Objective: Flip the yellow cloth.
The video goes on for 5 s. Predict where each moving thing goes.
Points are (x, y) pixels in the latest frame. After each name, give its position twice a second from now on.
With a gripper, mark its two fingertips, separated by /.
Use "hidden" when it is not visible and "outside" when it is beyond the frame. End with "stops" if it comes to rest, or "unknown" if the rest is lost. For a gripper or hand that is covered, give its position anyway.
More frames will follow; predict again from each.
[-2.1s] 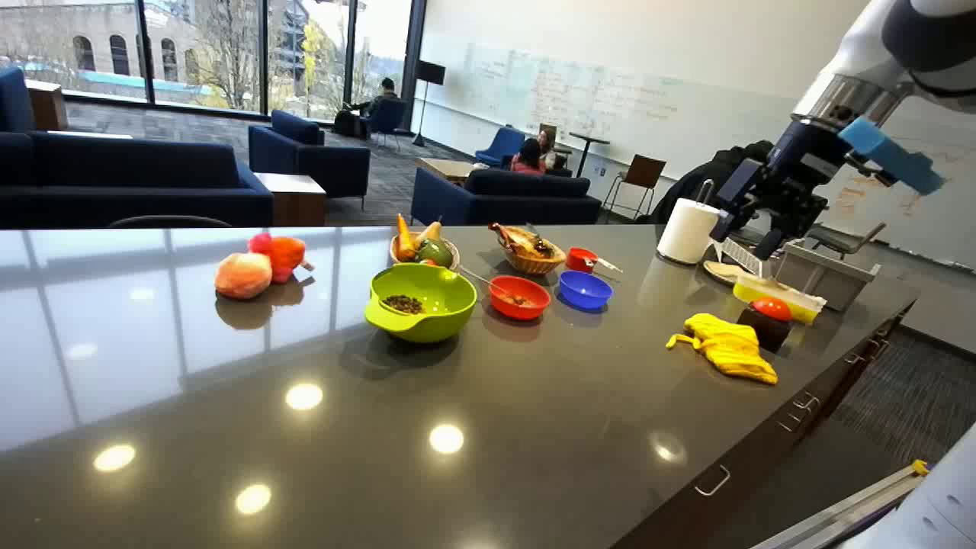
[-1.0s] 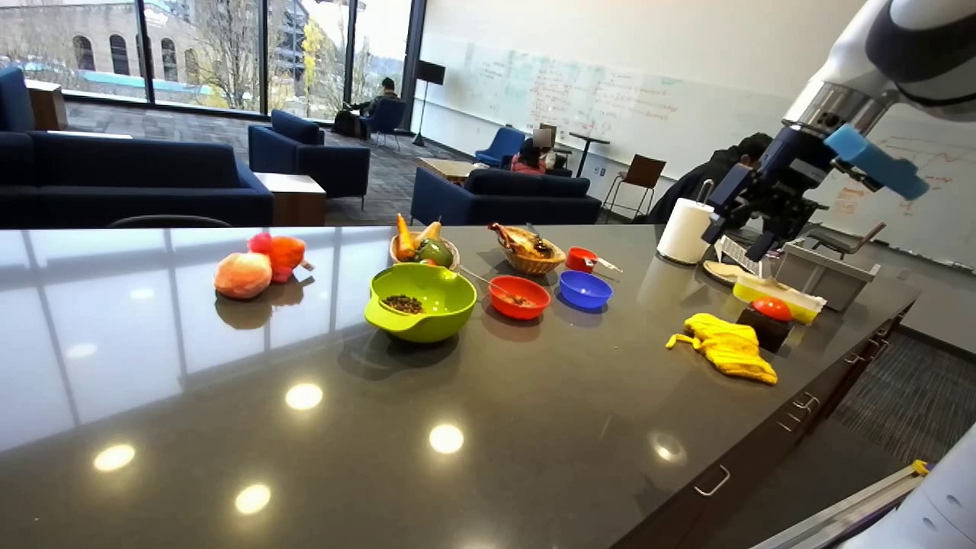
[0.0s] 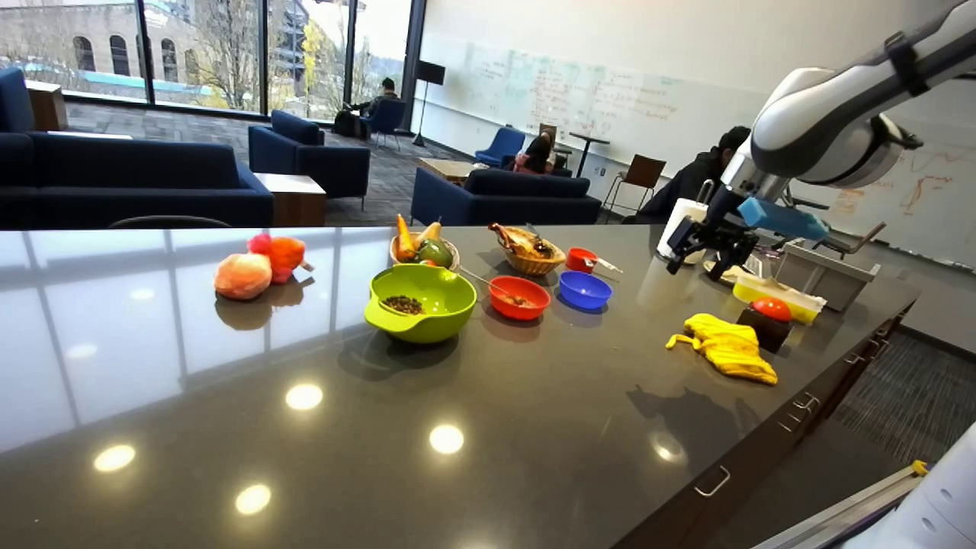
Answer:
gripper: (709, 280)/(671, 274) (728, 286)/(690, 282) (740, 288)/(702, 284) (740, 288)/(701, 283) (741, 297)/(703, 294) (729, 291)/(694, 289) (725, 297)/(691, 295) (727, 303)/(694, 300) (721, 314)/(689, 310) (716, 320)/(688, 317) (704, 323)/(695, 322)

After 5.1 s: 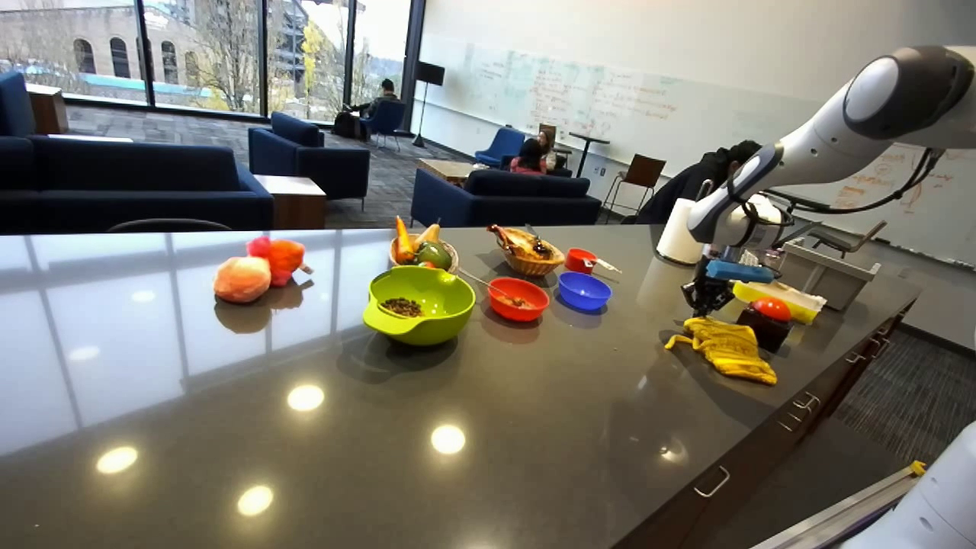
yellow knitted cloth: (729, 348) (722, 341) (707, 320) (693, 295) (688, 267) (715, 265) (761, 281) (769, 299) (769, 324) (750, 328) (727, 327)
gripper: (701, 322)/(697, 322) (700, 302)/(698, 302) (706, 274)/(704, 273) (707, 248)/(705, 248) (705, 213)/(703, 212) (723, 203)/(722, 202) (776, 227)/(776, 227) (791, 243)/(792, 244) (787, 272)/(788, 273) (759, 269)/(760, 270) (743, 270)/(745, 271)

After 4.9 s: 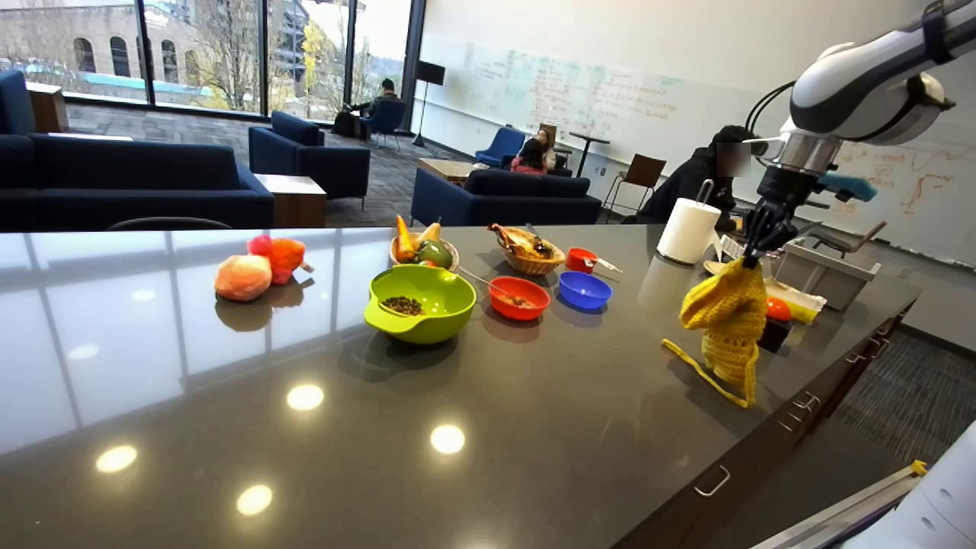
yellow knitted cloth: (729, 325) (716, 342) (701, 356) (690, 369) (672, 377) (660, 387) stops
gripper: (745, 268)/(746, 269) (731, 294)/(733, 295) (710, 315)/(712, 316) (690, 334)/(692, 335) (654, 340)/(656, 341) (638, 329)/(648, 339) (659, 319)/(670, 338) (685, 336)/(693, 353) (701, 349)/(704, 364) (710, 359)/(704, 368) (713, 367)/(701, 371)

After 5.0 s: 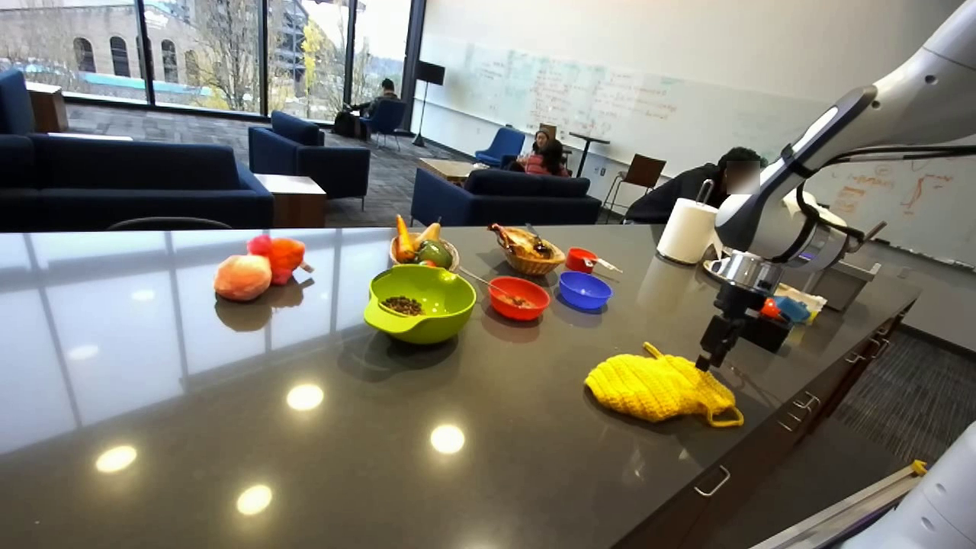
yellow knitted cloth: (660, 387) (660, 387) (660, 387) (660, 387) (660, 387) (659, 385) (656, 373) (657, 356) (659, 335) (660, 311) (662, 285)
gripper: (713, 367)/(701, 371) (704, 370)/(691, 370) (701, 373)/(690, 373) (705, 376)/(692, 375) (699, 378)/(694, 377) (692, 368)/(692, 368) (682, 340)/(681, 340) (678, 311)/(678, 311) (682, 283)/(681, 283) (686, 257)/(686, 258) (689, 227)/(689, 228)

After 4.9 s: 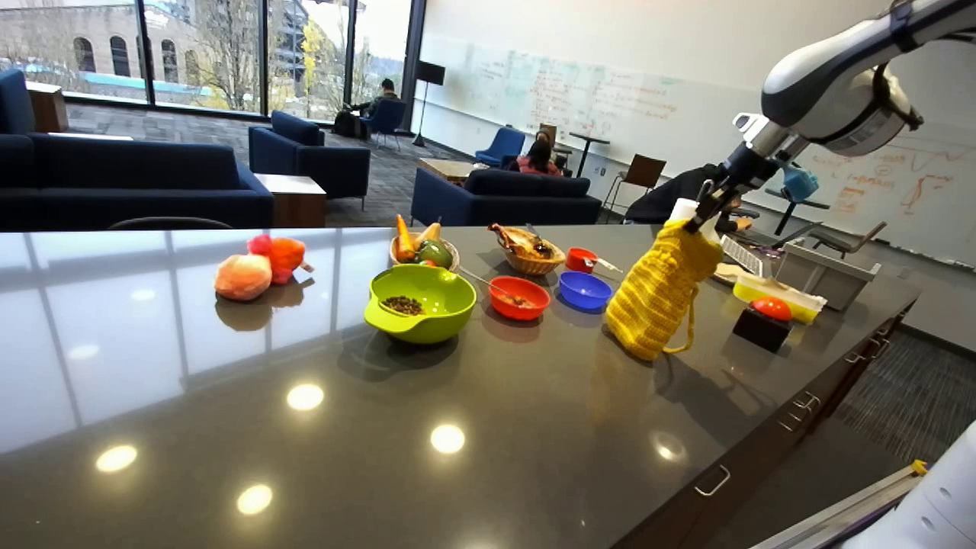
yellow knitted cloth: (662, 290) (668, 274) (676, 270) (686, 279) (688, 290) (685, 297) (680, 302) (677, 306) (671, 312) (659, 321) (652, 334)
gripper: (689, 232)/(688, 232) (698, 210)/(697, 210) (707, 211)/(707, 211) (717, 221)/(716, 221) (723, 233)/(722, 234) (709, 244)/(708, 244) (697, 256)/(697, 256) (692, 262)/(691, 263) (685, 272)/(684, 273) (669, 286)/(668, 287) (656, 308)/(655, 309)

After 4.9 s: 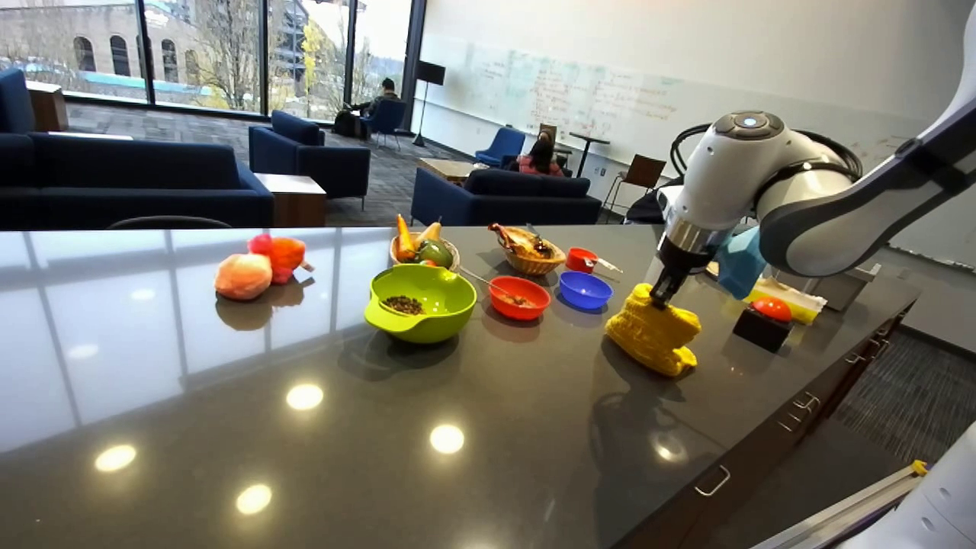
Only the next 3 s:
yellow knitted cloth: (653, 332) (651, 341) (647, 350) (639, 360) stops
gripper: (658, 305)/(657, 306) (649, 324)/(649, 326) (645, 335)/(640, 343) (647, 334)/(632, 356) (667, 318)/(646, 340) (696, 295)/(678, 307) (725, 276)/(714, 282)

